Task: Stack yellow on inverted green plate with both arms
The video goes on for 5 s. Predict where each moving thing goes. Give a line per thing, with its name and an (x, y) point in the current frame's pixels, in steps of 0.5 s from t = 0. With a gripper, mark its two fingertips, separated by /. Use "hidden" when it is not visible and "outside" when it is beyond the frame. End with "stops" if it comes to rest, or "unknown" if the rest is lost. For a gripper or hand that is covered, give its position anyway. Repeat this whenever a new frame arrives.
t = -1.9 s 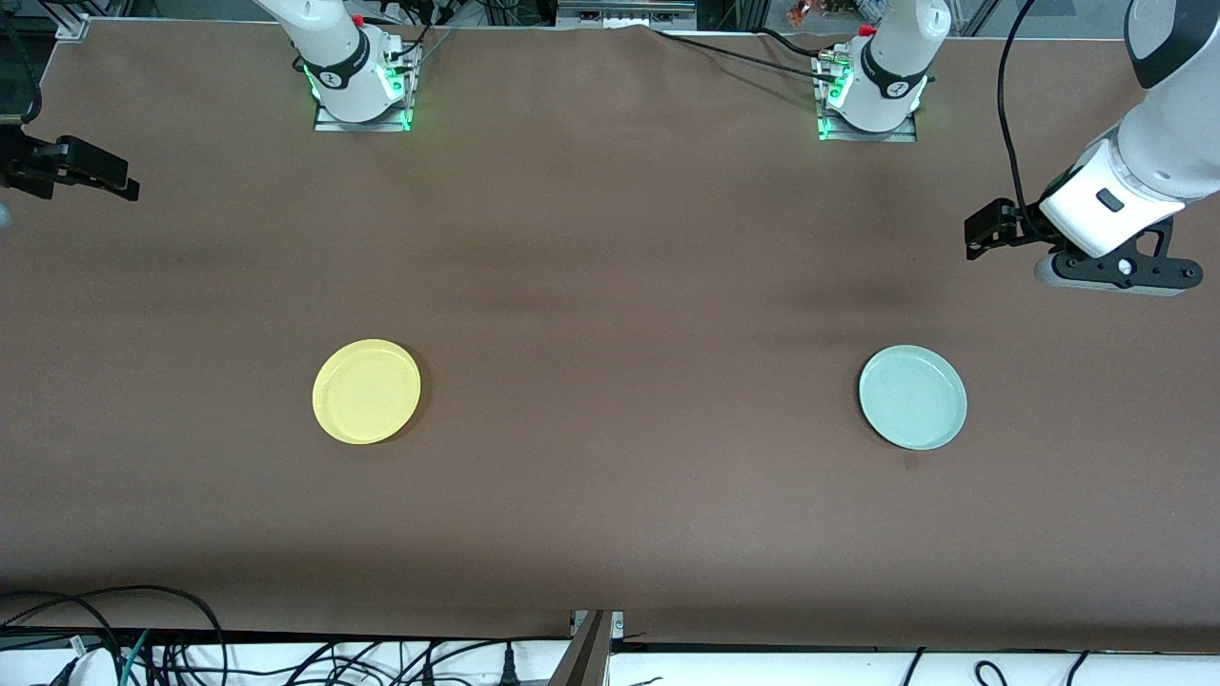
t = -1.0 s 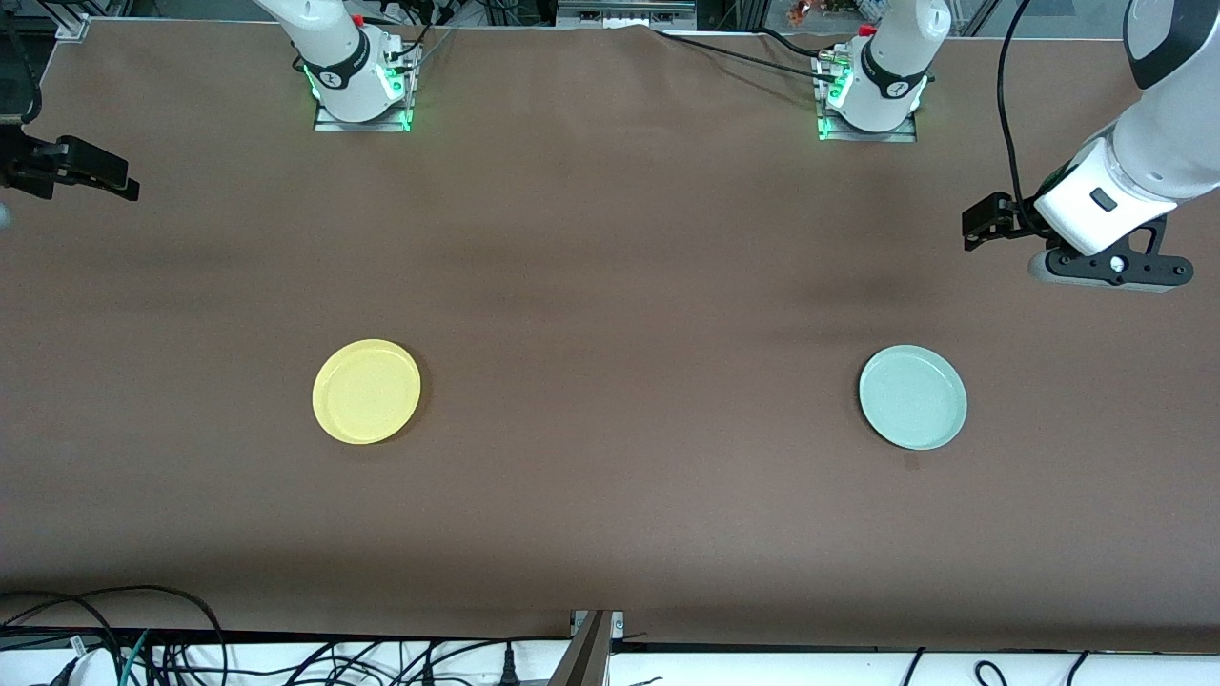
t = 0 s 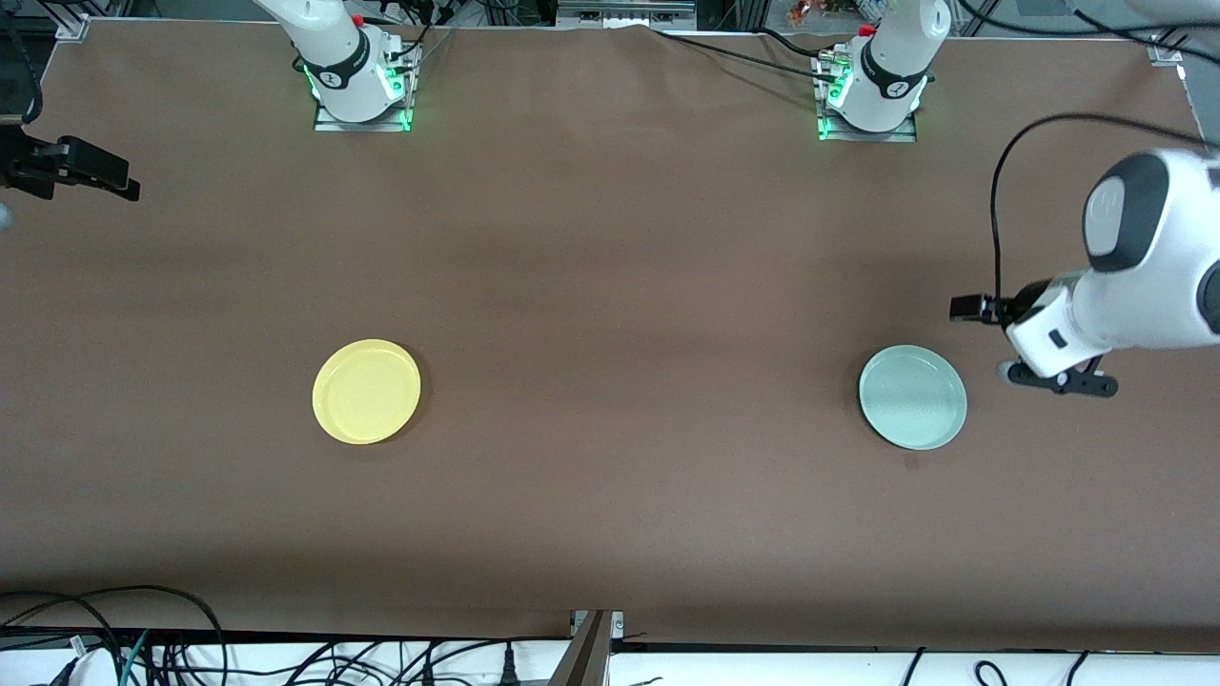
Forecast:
pale green plate: (913, 396) (913, 396) (913, 396) (911, 395) (909, 395) (905, 392) (884, 373) (850, 344) (781, 308) (744, 299) (734, 309)
robot's left gripper: (955, 312)/(1016, 321) (938, 365)/(993, 380) (935, 388)/(986, 409) (932, 397)/(976, 414) (948, 408)/(956, 411) (951, 408)/(956, 410) (945, 400)/(950, 402) (906, 357)/(911, 359) (813, 305)/(818, 306) (747, 283)/(750, 282) (738, 291)/(738, 291)
robot's right gripper: (55, 191)/(134, 193) (55, 192)/(134, 193) (55, 192)/(134, 194) (57, 193)/(135, 195) (57, 193)/(136, 195) (58, 193)/(136, 195) (57, 193)/(136, 195) (57, 193)/(136, 195) (63, 200)/(140, 202) (99, 258)/(170, 261) (174, 331)/(233, 333)

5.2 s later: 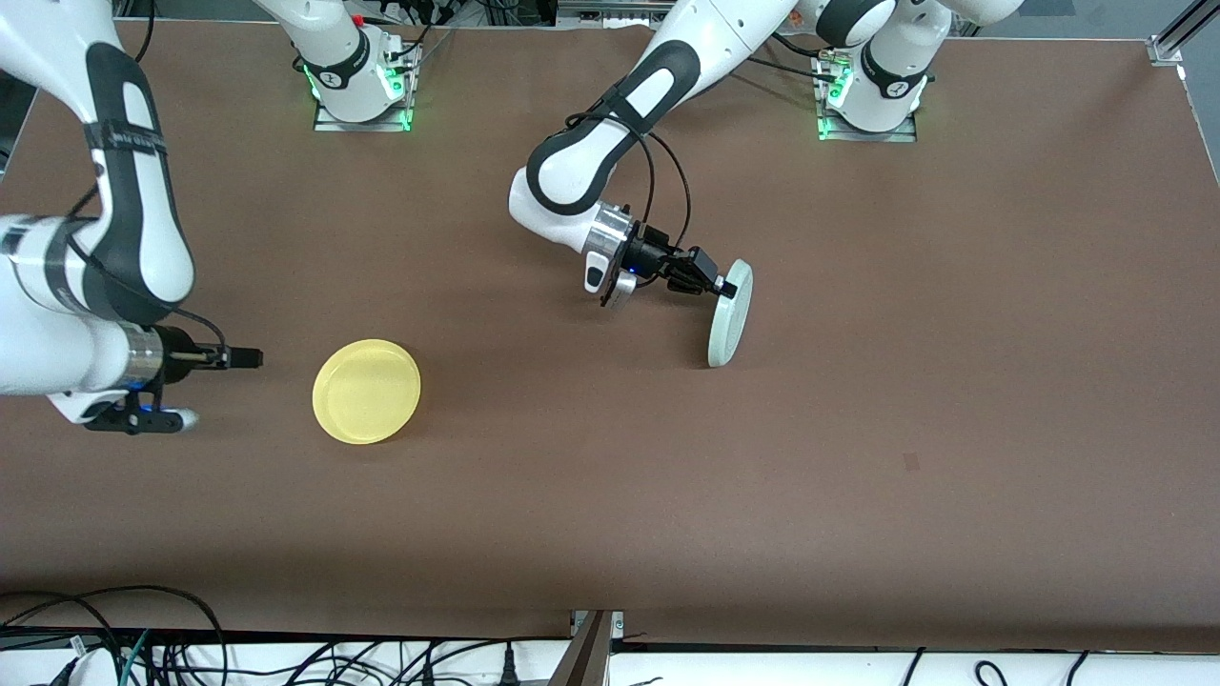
pale green plate: (730, 313) (728, 312) (704, 309) (675, 309) (633, 316) (613, 330) (599, 339) stops
yellow plate: (366, 391) (366, 391) (366, 391) (366, 391) (366, 391) (364, 393) (363, 393) (359, 394) (413, 384) (476, 371) (560, 355)
robot's left gripper: (735, 293)/(736, 293) (730, 287)/(731, 286) (703, 287)/(709, 283) (659, 287)/(690, 274) (607, 298)/(657, 286) (573, 310)/(625, 300) (534, 330)/(587, 321) (592, 337)/(649, 331) (733, 349)/(801, 349) (871, 358)/(947, 363) (953, 280)/(1031, 284)
robot's right gripper: (200, 355)/(256, 358) (244, 377)/(293, 382) (271, 376)/(315, 383) (283, 377)/(325, 386) (306, 379)/(325, 384) (317, 382)/(318, 382) (316, 382)/(317, 383) (306, 383)/(307, 383) (343, 374)/(344, 374) (419, 361)/(420, 361) (512, 339)/(513, 340)

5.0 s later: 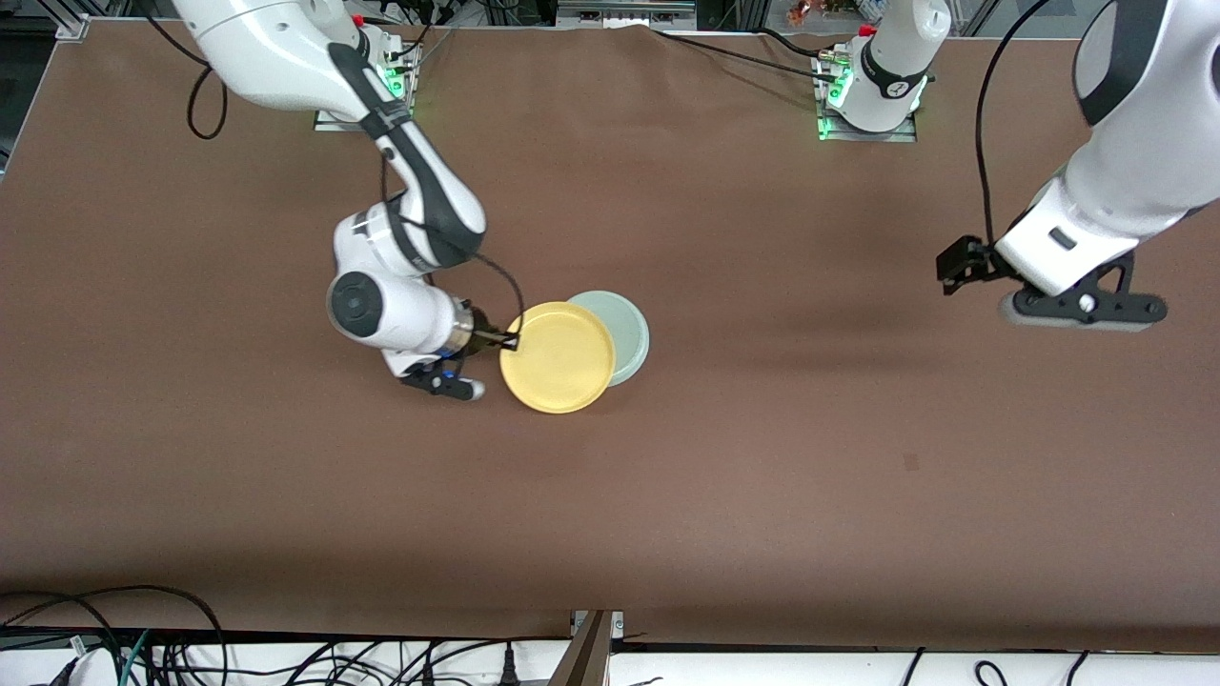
yellow plate: (559, 356) (585, 338) (594, 326) (600, 322) (599, 329) stops
robot's left gripper: (950, 285)/(1027, 289) (980, 263)/(1058, 264) (976, 263)/(1051, 263) (976, 261)/(1052, 262) (969, 256)/(1044, 257) stops
robot's right gripper: (507, 341)/(507, 342) (547, 319)/(548, 319) (546, 311)/(546, 311) (552, 309)/(552, 309) (550, 317)/(551, 317) (542, 319)/(559, 323) (420, 331)/(476, 338) (289, 332)/(353, 333) (142, 268)/(217, 273) (74, 212)/(150, 218) (61, 182)/(142, 190)

